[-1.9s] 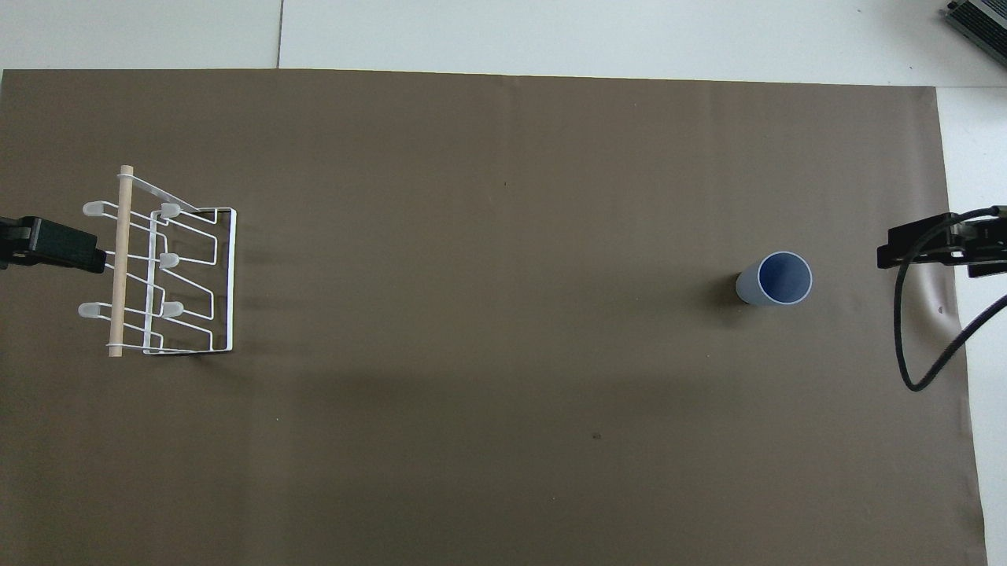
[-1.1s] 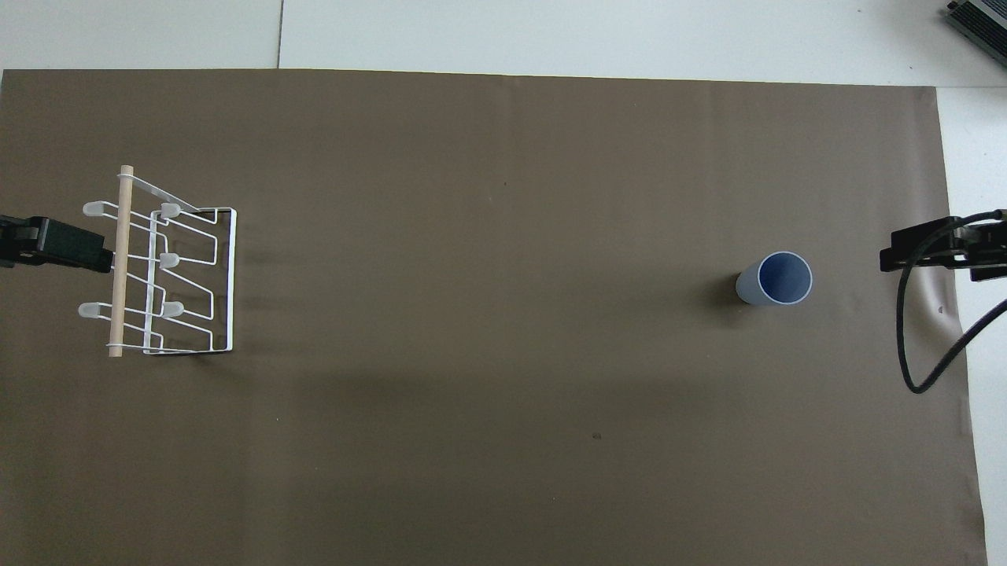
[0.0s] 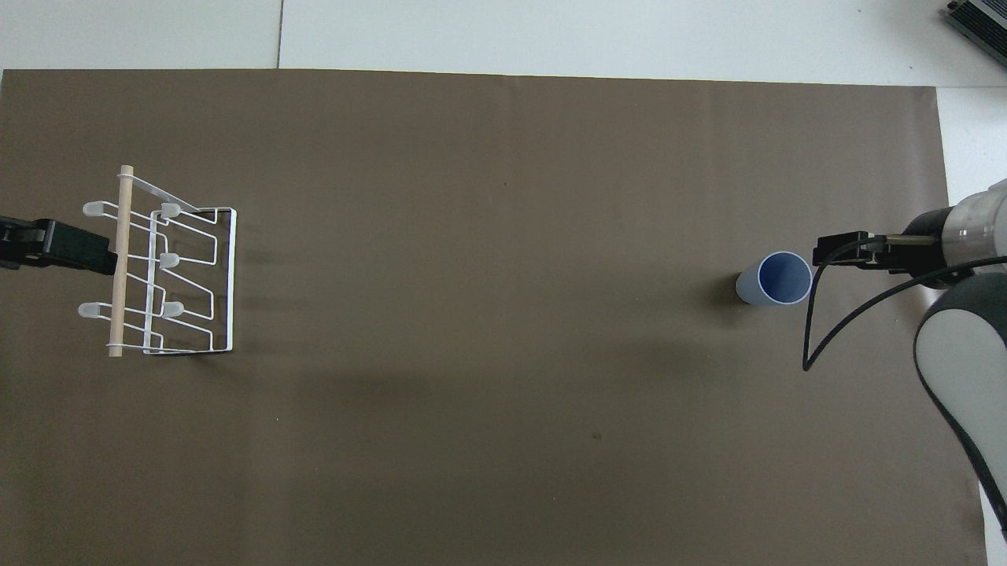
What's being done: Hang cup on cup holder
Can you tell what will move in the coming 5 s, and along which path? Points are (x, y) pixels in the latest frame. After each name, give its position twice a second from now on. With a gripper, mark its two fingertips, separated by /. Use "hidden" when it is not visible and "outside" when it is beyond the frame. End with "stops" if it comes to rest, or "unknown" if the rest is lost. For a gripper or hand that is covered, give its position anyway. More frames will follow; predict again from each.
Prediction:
blue plastic cup: (774, 280) (774, 280) (774, 280) (774, 280) (774, 280) (774, 280) (774, 280) (774, 283) (773, 283) (761, 264) (715, 245)
robot's left gripper: (105, 262)/(15, 257) (114, 268)/(25, 262) (116, 270)/(27, 264) (124, 270)/(36, 263) (128, 271)/(40, 263) (129, 273)/(41, 265) (129, 273)/(41, 266) (130, 273)/(42, 266) (137, 274)/(49, 266) (194, 261)/(114, 273) (244, 206)/(197, 269)
robot's right gripper: (889, 264)/(817, 256) (850, 253)/(784, 253) (811, 262)/(750, 263) (789, 276)/(731, 279) (782, 285)/(725, 287) (778, 287)/(725, 290) (758, 289)/(737, 290) (750, 288)/(747, 288) (750, 288)/(747, 288) (737, 265)/(734, 265) (698, 243)/(695, 242)

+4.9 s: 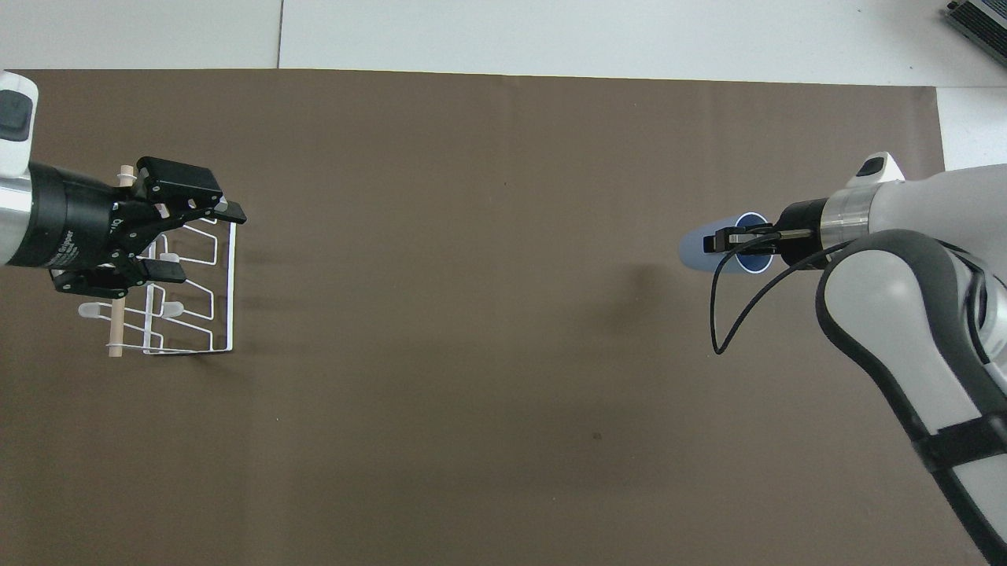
blue plastic cup: (727, 245) (647, 247) (572, 252) (494, 263) (425, 267) (426, 266) (426, 266) (428, 270) (382, 275) (318, 271) (233, 246)
robot's left gripper: (237, 212)/(183, 268) (278, 199)/(262, 286) (305, 211)/(310, 303) (390, 217)/(396, 306) (408, 225)/(415, 314) (406, 224)/(413, 308) (407, 224)/(414, 293) (409, 227)/(415, 296) (375, 244)/(366, 304) (304, 225)/(278, 277) (225, 202)/(180, 246)
robot's right gripper: (707, 244)/(704, 244) (637, 244)/(635, 243) (575, 242)/(574, 241) (498, 255)/(496, 254) (429, 259)/(427, 257) (431, 254)/(429, 253) (432, 253)/(430, 251) (456, 241)/(442, 219) (516, 248)/(473, 228) (589, 251)/(526, 265) (741, 232)/(675, 248)

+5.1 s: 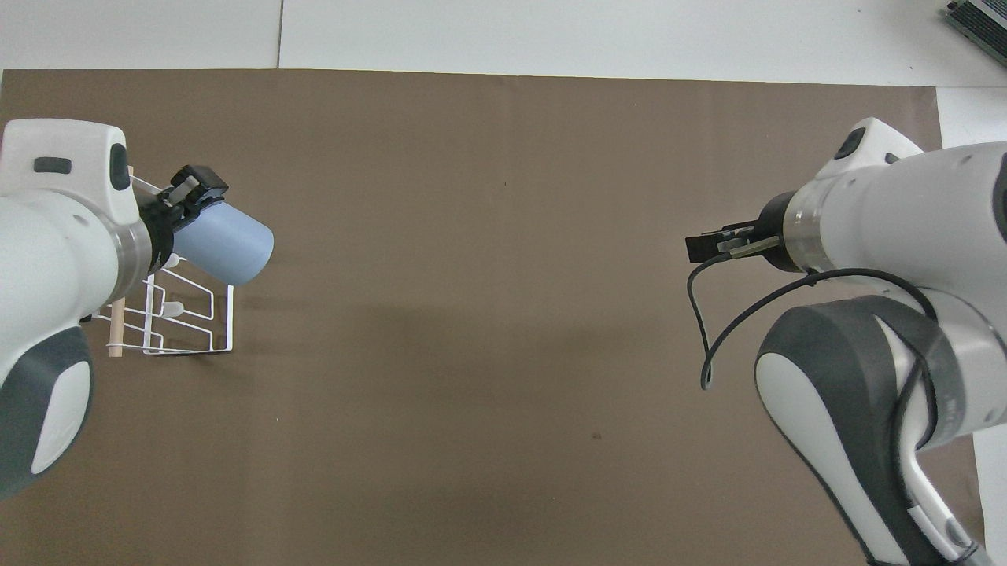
blue plastic cup: (219, 239) (126, 174) (140, 165) (146, 182) (159, 202) (174, 215) (192, 220) (195, 224) stops
robot's left gripper: (208, 192)/(162, 235) (116, 130)/(68, 166) (136, 124)/(87, 155) (142, 145)/(91, 173) (156, 167)/(107, 193) (171, 181)/(123, 206) (170, 164)/(105, 196) (178, 161)/(106, 188) (139, 203)/(51, 214) (112, 256)/(17, 259) (82, 260)/outside
robot's right gripper: (765, 228)/(697, 243) (868, 240)/(795, 247) (892, 249)/(816, 256) (930, 256)/(850, 260) (949, 258)/(867, 260) stops

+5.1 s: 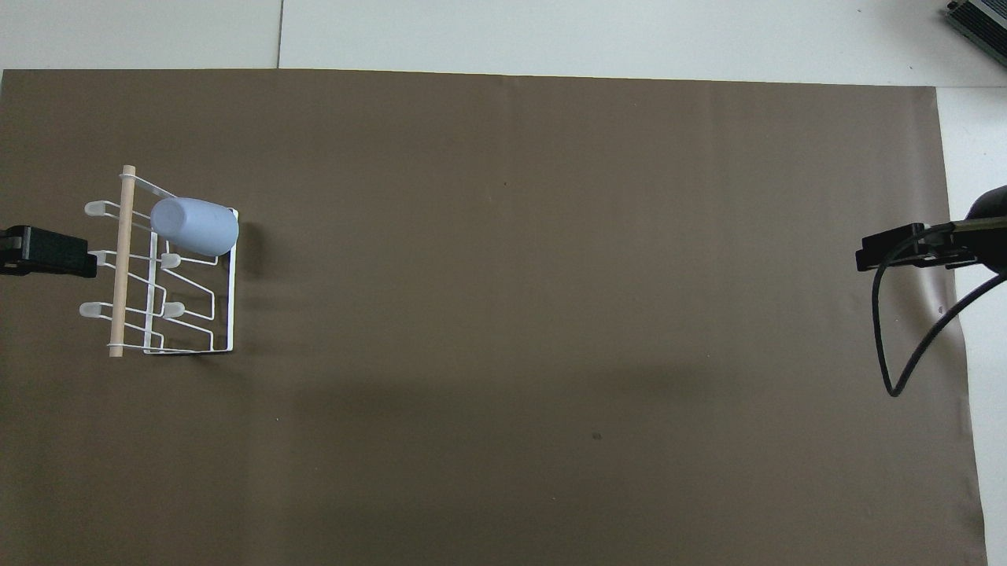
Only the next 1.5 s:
robot's left gripper: (84, 264)/outside (103, 273)/(9, 268) (100, 276)/(7, 271) (112, 274)/(23, 270)

